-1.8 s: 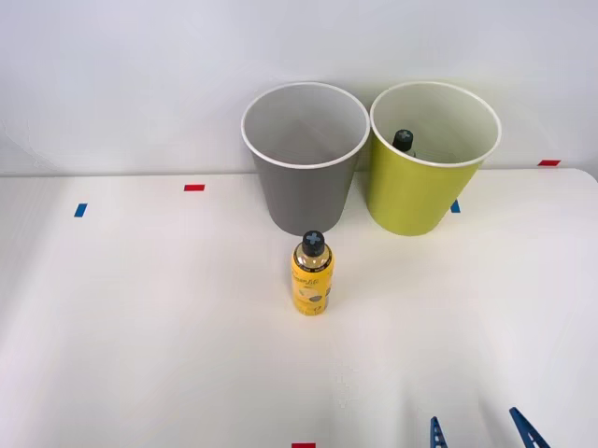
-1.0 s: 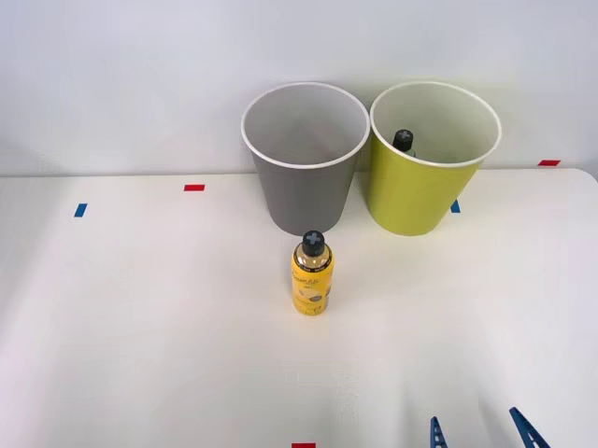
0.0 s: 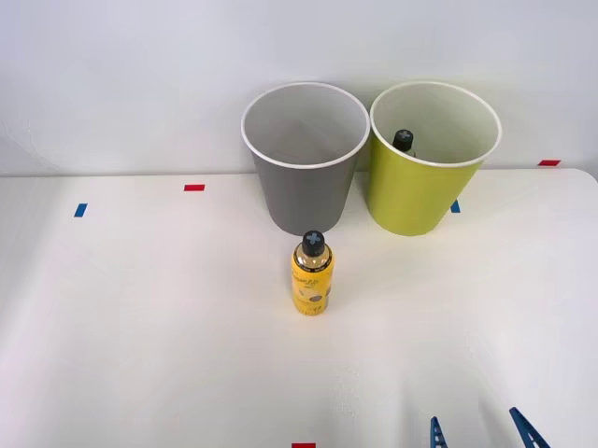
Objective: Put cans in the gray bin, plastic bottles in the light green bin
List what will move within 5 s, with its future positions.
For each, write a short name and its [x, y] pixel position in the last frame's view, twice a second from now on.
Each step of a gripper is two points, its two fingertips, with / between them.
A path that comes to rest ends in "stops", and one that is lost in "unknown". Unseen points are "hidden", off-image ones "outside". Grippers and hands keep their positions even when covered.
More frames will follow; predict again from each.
robot's right gripper: [438, 422]/[511, 414] [438, 422]/[511, 414] [437, 424]/[509, 415] [412, 424]/[478, 404] [367, 399]/[434, 361] [341, 352]/[406, 320] [313, 309]/[374, 280] [299, 289]/[358, 262] [286, 275]/[344, 250] [284, 274]/[340, 249] [303, 265]/[318, 258]

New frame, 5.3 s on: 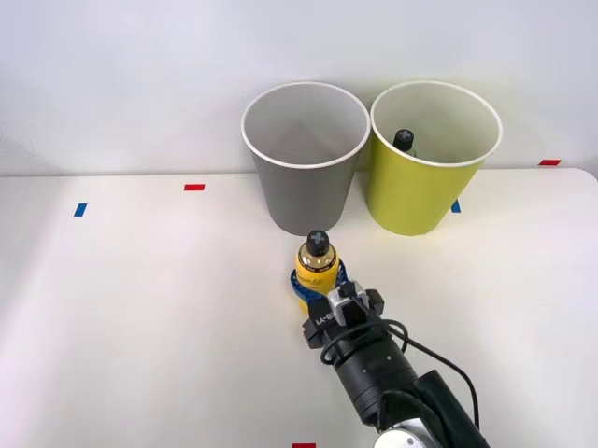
yellow plastic bottle with black cap: [317, 273] [339, 270] [373, 204] [409, 115] [434, 63] [450, 54] [451, 56] [434, 121] [425, 147] [421, 151] [421, 150]
robot's right gripper: [308, 264]/[314, 261] [329, 261]/[336, 259] [358, 199]/[366, 198] [398, 91]/[405, 91] [425, 39]/[432, 40] [449, 41]/[455, 41] [450, 44]/[457, 44] [421, 40]/[477, 45] [418, 36]/[476, 40] [452, 59]/[512, 68] [466, 157]/[530, 166]

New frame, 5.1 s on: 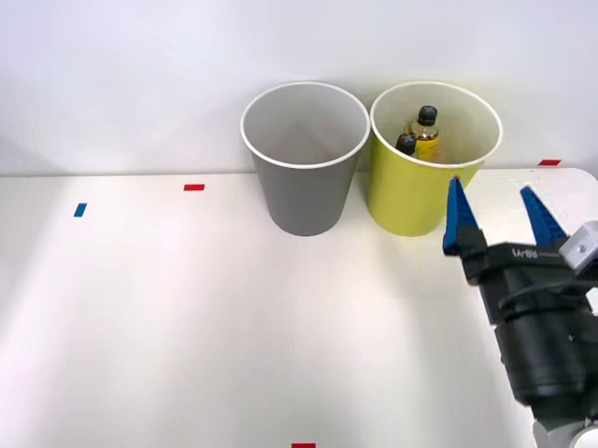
robot's right gripper: [459, 184]/[523, 193] [467, 241]/[532, 252] [479, 270]/[554, 278] [480, 307]/[551, 321] [481, 357]/[546, 370] [451, 387]/[518, 387] [435, 392]/[503, 389] [436, 412]/[505, 408] stops

